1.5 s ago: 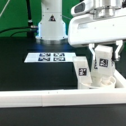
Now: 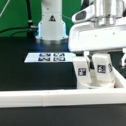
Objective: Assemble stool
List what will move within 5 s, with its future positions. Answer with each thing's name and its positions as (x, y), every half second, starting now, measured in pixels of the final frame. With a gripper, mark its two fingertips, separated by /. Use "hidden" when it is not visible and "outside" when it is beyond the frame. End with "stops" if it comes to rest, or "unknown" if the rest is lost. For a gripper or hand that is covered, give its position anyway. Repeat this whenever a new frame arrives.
white stool leg with tags: (82, 71) (81, 71) (80, 72) (79, 72) (79, 72) (79, 72) (79, 72) (79, 72) (79, 72) (78, 71) (78, 72)
white stool leg with tags: (98, 66) (97, 66) (96, 66) stops
round white stool seat: (96, 85) (95, 85) (94, 85) (93, 85) (93, 85) (93, 85) (93, 85) (93, 85) (93, 85) (92, 85) (92, 85)
gripper: (95, 68)/(118, 68) (94, 68)/(120, 68) (89, 48)/(117, 45) (85, 51)/(112, 50) (82, 47)/(108, 48) (93, 48)/(121, 47) (91, 52)/(113, 48) (96, 57)/(111, 51) (96, 69)/(110, 62) (98, 67)/(107, 65) (98, 66)/(111, 67)

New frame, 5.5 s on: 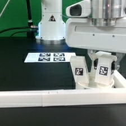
white stool leg with tags: (105, 71) (109, 72) (112, 72) stops
white stool leg with tags: (80, 71) (83, 70) (85, 69) (84, 70) (84, 70) (84, 70) (84, 70) (84, 70) (84, 70) (84, 70) (86, 72)
white stool leg with tags: (99, 67) (103, 66) (105, 66) (104, 66) (104, 66) (104, 66) (104, 66) (104, 66) (104, 66) (103, 66) (101, 66)
round white stool seat: (95, 85) (98, 84) (99, 84) (99, 84) stops
gripper: (99, 67)/(112, 69) (103, 67)/(112, 71) (110, 67)/(111, 70) (105, 58)/(120, 62) (103, 55)/outside (107, 62)/outside (106, 61)/outside (107, 64)/(120, 58) (110, 71)/(120, 65) (110, 69)/(120, 67) (107, 69)/(122, 70)

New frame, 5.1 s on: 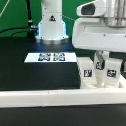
white stool leg with tags: (112, 73) (110, 73) (110, 73) (109, 73) (108, 72) stops
gripper: (106, 69)/(121, 70) (105, 68)/(118, 71) (107, 67)/(110, 71) (109, 67)/(108, 71) (113, 67)/(108, 71) (118, 57)/(120, 62) (111, 54)/outside (107, 56)/outside (105, 55)/outside (107, 60)/(124, 55) (99, 71)/(119, 66)

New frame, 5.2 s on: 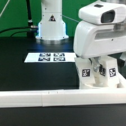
white stool leg with tags: (109, 72) (110, 72) (110, 72) (108, 73) (112, 73) (113, 74) (113, 74) (111, 75) (108, 75) (107, 76) (105, 76)
white stool leg with tags: (85, 72) (85, 72) (84, 70) (84, 70) (84, 71) (85, 72) (85, 72) (83, 71) (82, 70) (81, 70) (81, 69)
white stool leg with tags: (99, 66) (99, 66) (102, 65) (104, 66) (102, 66) (100, 66) (101, 66) (102, 66) (104, 67) stops
round white stool seat: (98, 85) (98, 85) (97, 83) (99, 84) (99, 85) (99, 85) (99, 85) (98, 85) (97, 85) stops
gripper: (99, 71)/(119, 66) (103, 70)/(115, 68) (104, 68)/(118, 70) (104, 68)/(114, 72) (107, 68)/(113, 73) (116, 69)/(113, 74) (117, 67)/(116, 76) (113, 62)/outside (110, 62)/outside (103, 57)/outside (97, 62)/(123, 57)

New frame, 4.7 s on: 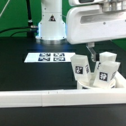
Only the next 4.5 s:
white stool leg with tags: (107, 76) (105, 76) (103, 76) (102, 76) (102, 76) (103, 76) (96, 76) (91, 75) stops
white stool leg with tags: (81, 70) (80, 69) (80, 69) (79, 69) (79, 69) (81, 69) (88, 66) (92, 65) (94, 66) (94, 66)
white stool leg with tags: (105, 67) (104, 67) (103, 67) (103, 67) (103, 67) (105, 67) (112, 69) (115, 71) stops
round white stool seat: (96, 85) (95, 85) (94, 85) (94, 85) (94, 85) (96, 85) (98, 85) (100, 85) stops
gripper: (99, 61)/outside (92, 63)/(115, 58) (91, 68)/(108, 62) (94, 66)/(111, 60) (93, 72)/(110, 66) (96, 70)/(108, 68) (91, 69)/(105, 70) (86, 67)/(96, 70) (83, 66)/(97, 70) (64, 39)/(83, 39)

